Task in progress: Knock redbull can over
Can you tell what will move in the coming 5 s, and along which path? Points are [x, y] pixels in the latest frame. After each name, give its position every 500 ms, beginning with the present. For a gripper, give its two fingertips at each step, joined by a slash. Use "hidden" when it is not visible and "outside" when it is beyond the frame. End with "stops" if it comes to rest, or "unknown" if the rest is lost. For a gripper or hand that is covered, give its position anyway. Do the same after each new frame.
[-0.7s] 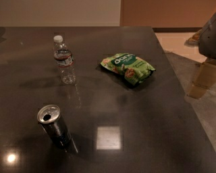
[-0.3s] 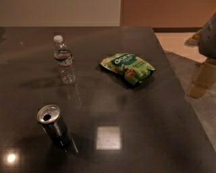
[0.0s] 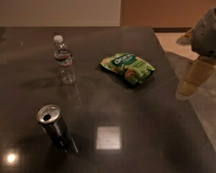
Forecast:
blue and silver Red Bull can: [55, 126] [55, 126] [55, 126] [55, 126] [55, 126] [55, 126] [55, 126] [55, 126] [55, 126] [55, 124] [61, 114]
robot gripper with beige fingers: [180, 98]/[177, 42] [159, 97]/[157, 42] [137, 101]/[133, 46] [113, 109]/[108, 53] [96, 119]/[88, 61] [83, 131]/[72, 71] [72, 145]/[60, 79] [62, 155]/[50, 85] [54, 144]/[47, 96] [49, 130]/[46, 104] [56, 119]/[54, 95]

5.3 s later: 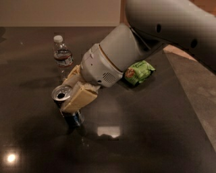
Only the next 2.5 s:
blue and silver Red Bull can: [68, 106] [86, 98] [105, 94] [114, 93] [118, 94] [119, 97]
robot gripper with beige fingers: [62, 110]/[61, 87] [80, 103]/[77, 81] [100, 99]/[94, 78] [110, 99]/[102, 79] [114, 101]/[105, 83] [115, 105]/[105, 87]

